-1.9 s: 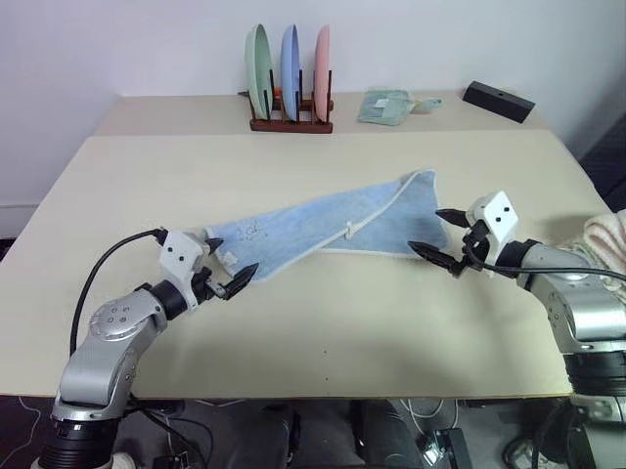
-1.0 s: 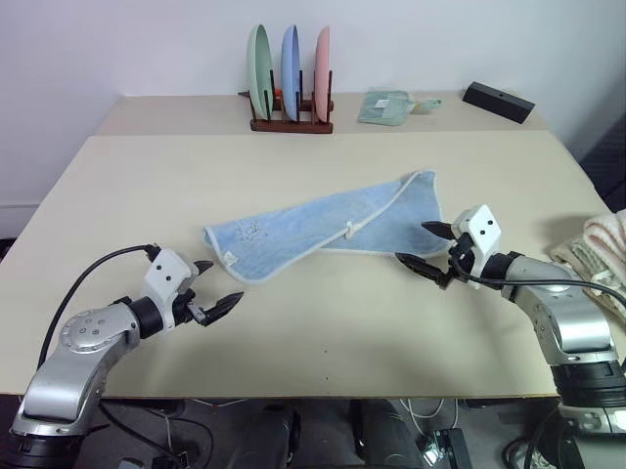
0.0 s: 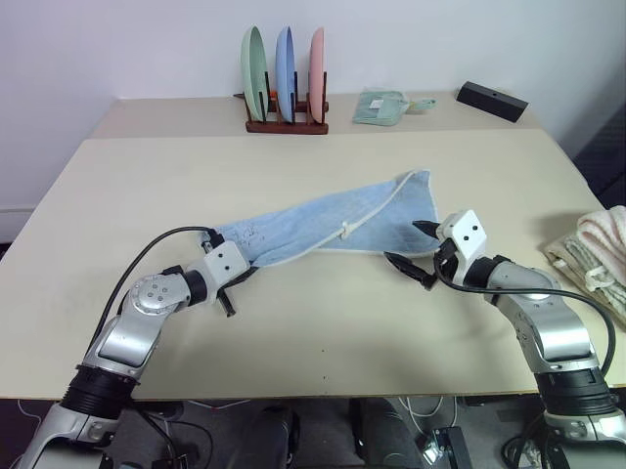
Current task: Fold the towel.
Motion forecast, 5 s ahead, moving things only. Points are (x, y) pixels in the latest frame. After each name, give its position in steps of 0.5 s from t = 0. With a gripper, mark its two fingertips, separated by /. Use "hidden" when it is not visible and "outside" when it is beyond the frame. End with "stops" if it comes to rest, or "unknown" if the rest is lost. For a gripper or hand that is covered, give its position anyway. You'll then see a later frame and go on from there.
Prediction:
light blue towel: (329, 224) (308, 239) (291, 259) (283, 241) (280, 177) (278, 113) (302, 223) (310, 259) (305, 258) stops
left gripper: (255, 264)/(258, 267) (224, 291)/(228, 296) (214, 323)/(217, 328) (200, 303)/(203, 307) (176, 219)/(179, 224) (152, 135)/(155, 140) (188, 259)/(193, 264) (188, 285)/(193, 290) (188, 271)/(194, 276) (182, 262)/(200, 273) (147, 231)/(177, 234)
right gripper: (412, 223)/(383, 253) (417, 191)/(394, 232) (380, 182)/(378, 221) (367, 165)/(375, 192) (393, 121)/(397, 138) (419, 76)/(420, 84) (442, 219)/(442, 225) (444, 242)/(444, 247) (410, 216)/(411, 220) (405, 194)/(404, 218) (425, 180)/(414, 212)

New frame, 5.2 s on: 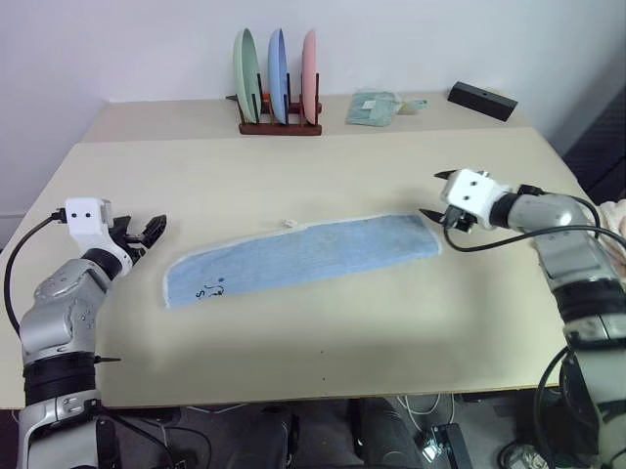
light blue towel: (303, 257) (303, 257) (305, 255) (338, 253) (372, 255) (347, 260) stops
left gripper: (131, 217)/(165, 215) (223, 228)/(250, 250) (297, 252)/(318, 286) (291, 247)/(313, 279) (291, 240)/(312, 272) (292, 240)/(314, 271) (283, 243)/(307, 272) (266, 258)/(293, 285) (262, 276)/(294, 298) (263, 282)/(284, 290) (262, 272)/(268, 271)
right gripper: (434, 175)/(420, 209) (431, 225)/(418, 246) (410, 249)/(413, 256) (453, 237)/(455, 242) (469, 241)/(469, 246) (396, 261)/(393, 269) (386, 261)/(381, 273) (404, 223)/(399, 230) (398, 216)/(386, 233) (394, 192)/(373, 232) (376, 213)/(359, 257)

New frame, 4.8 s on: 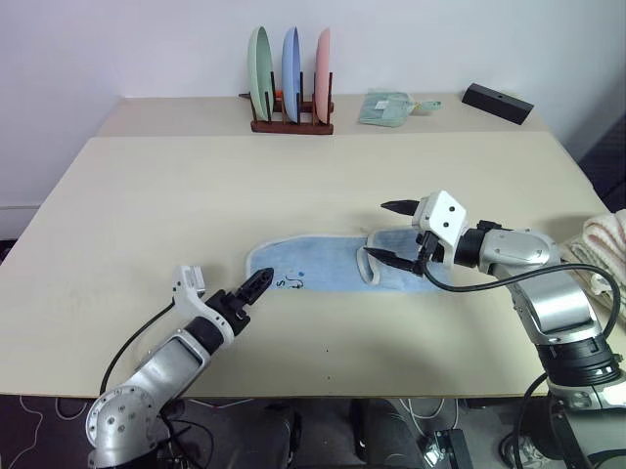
light blue towel: (349, 261) (349, 261) (268, 255) (299, 259) (311, 261) (313, 262) (313, 262) (312, 268) (308, 267) (307, 266) (304, 263)
left gripper: (265, 271)/(272, 269) (258, 275)/(263, 274) (187, 237)/(191, 237) (293, 256)/(298, 259) (337, 279)/(341, 283) (315, 250)/(329, 267) (298, 232)/(304, 238) (295, 255)/(298, 257) (282, 248)/(285, 250) (276, 270)/(279, 273) (273, 280)/(276, 283)
right gripper: (380, 205)/(363, 248) (369, 225)/(353, 271) (369, 228)/(355, 274) (370, 231)/(355, 275) (376, 232)/(364, 276) (387, 233)/(373, 269) (363, 209)/(357, 219) (333, 251)/(330, 254) (356, 234)/(336, 259) (342, 263)/(347, 272) (329, 266)/(336, 269)

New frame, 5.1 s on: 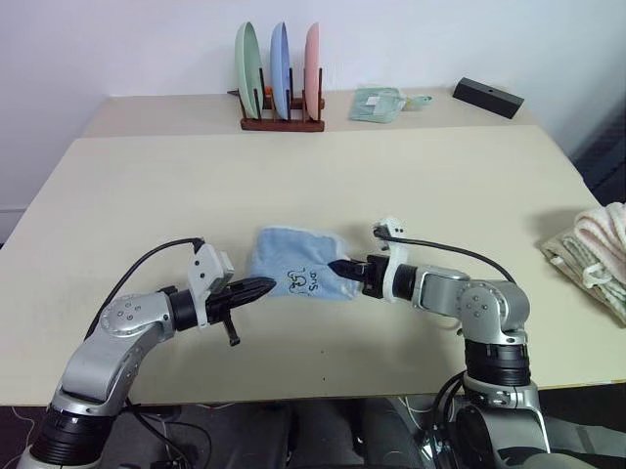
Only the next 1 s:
light blue towel: (303, 263) (458, 200) (485, 231)
left gripper: (273, 280)/(276, 283) (287, 263)/(290, 265) (297, 262)/(301, 265)
right gripper: (328, 264)/(333, 268) (480, 199)/(481, 205) (508, 252)/(509, 258)

